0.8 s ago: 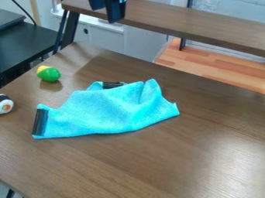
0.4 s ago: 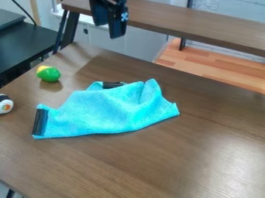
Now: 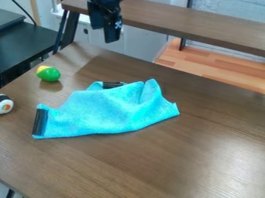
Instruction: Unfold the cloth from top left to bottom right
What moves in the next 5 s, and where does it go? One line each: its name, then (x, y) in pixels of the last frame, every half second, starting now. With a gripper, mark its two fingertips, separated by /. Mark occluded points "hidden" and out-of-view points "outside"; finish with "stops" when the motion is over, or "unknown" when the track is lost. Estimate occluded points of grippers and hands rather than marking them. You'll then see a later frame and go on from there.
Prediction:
black robot gripper: (98, 28)/(112, 41) (96, 36)/(108, 48) (95, 44)/(104, 56) (99, 57)/(106, 69) (102, 70)/(108, 82) (105, 78)/(109, 88) (107, 82)/(109, 88) (109, 85)/(111, 89) (114, 86)/(116, 89) (119, 86)/(120, 89) (125, 101)/(128, 104)

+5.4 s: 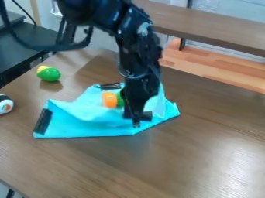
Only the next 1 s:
turquoise cloth with black tape: (109, 114) (113, 128) (119, 142)
black robot gripper: (131, 116)/(134, 119) (140, 141)/(143, 146) (152, 166)/(155, 171)

